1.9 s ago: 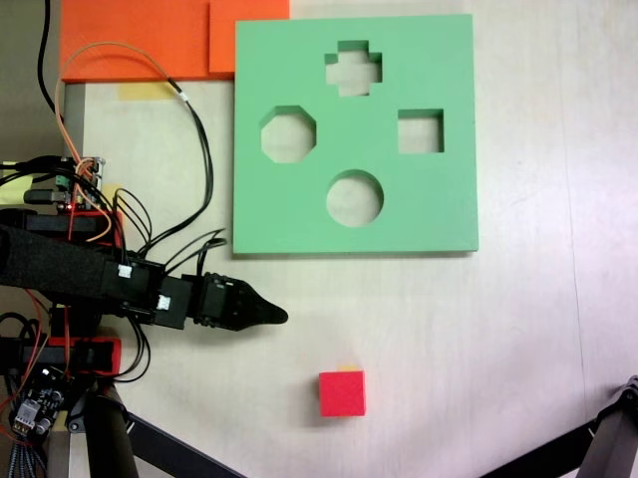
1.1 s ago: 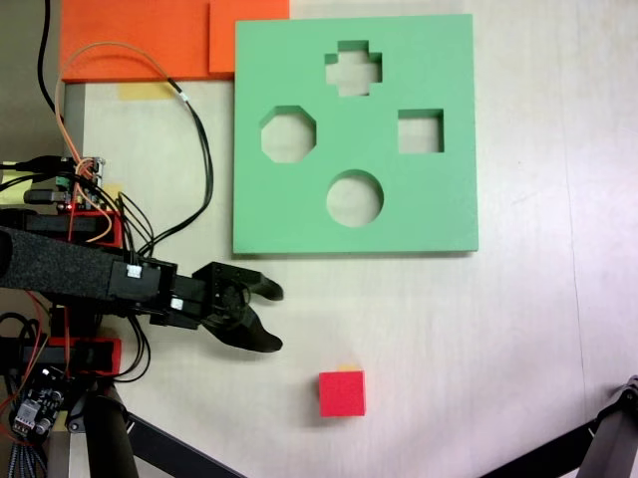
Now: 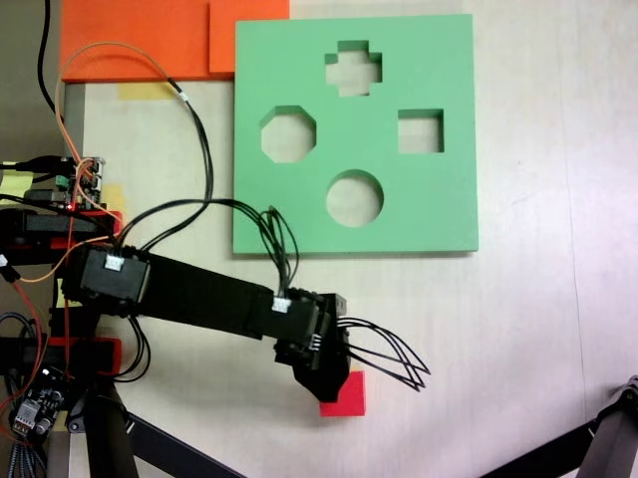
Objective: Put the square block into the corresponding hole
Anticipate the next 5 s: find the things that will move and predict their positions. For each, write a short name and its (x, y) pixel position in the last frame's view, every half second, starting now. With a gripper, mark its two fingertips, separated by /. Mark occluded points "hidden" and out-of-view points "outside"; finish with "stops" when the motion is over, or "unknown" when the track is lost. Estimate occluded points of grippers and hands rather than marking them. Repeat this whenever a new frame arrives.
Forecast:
red square block: (342, 394) (342, 394) hidden hidden (339, 375) (377, 243) (403, 153) (411, 133) (414, 120) (417, 114) (419, 118)
black robot gripper: (329, 338)/(330, 400) (323, 358)/(322, 427) (342, 366)/(345, 434) (341, 361)/(342, 417) (340, 356)/(339, 399) (369, 222)/(367, 267) (392, 132)/(389, 177) (402, 113)/(399, 158) (406, 102)/(403, 146) (409, 97)/(406, 141) (411, 101)/(408, 144)

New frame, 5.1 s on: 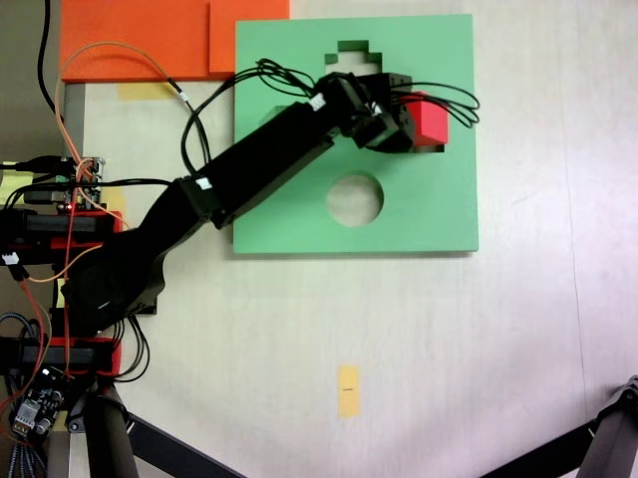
red square block: (420, 119) (418, 122) (416, 125) (420, 125) (425, 125) (415, 125) (416, 126) (418, 126) (423, 126) (413, 126) (373, 126)
black robot gripper: (411, 102)/(409, 145) (407, 104)/(406, 148) (404, 107)/(404, 151) (407, 107)/(407, 152) (411, 107)/(410, 152) (401, 106)/(401, 151) (403, 106)/(404, 152) (405, 107)/(406, 152) (411, 107)/(411, 153) (402, 108)/(401, 153) (359, 106)/(363, 152)

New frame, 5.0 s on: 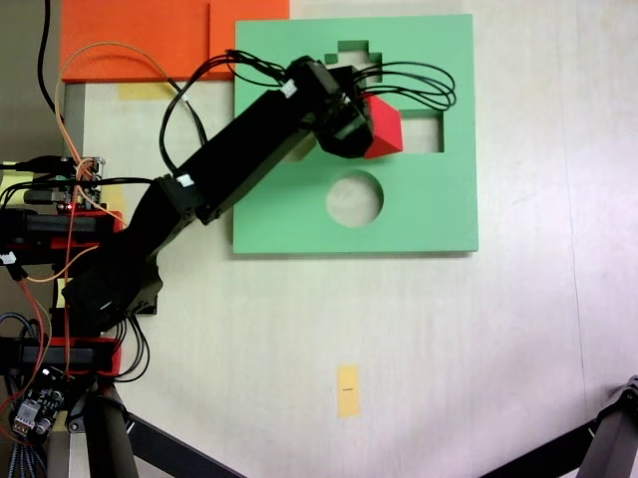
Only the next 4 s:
red square block: (373, 126) (366, 128) (369, 130) (404, 128) (423, 122) stops
black robot gripper: (359, 106)/(363, 152) (358, 107)/(362, 154) (370, 107)/(372, 155) (405, 107)/(403, 155) (423, 102)/(421, 150) (416, 100)/(416, 148) (405, 102)/(407, 157) (377, 142)/(394, 208) (354, 287)/(381, 342)

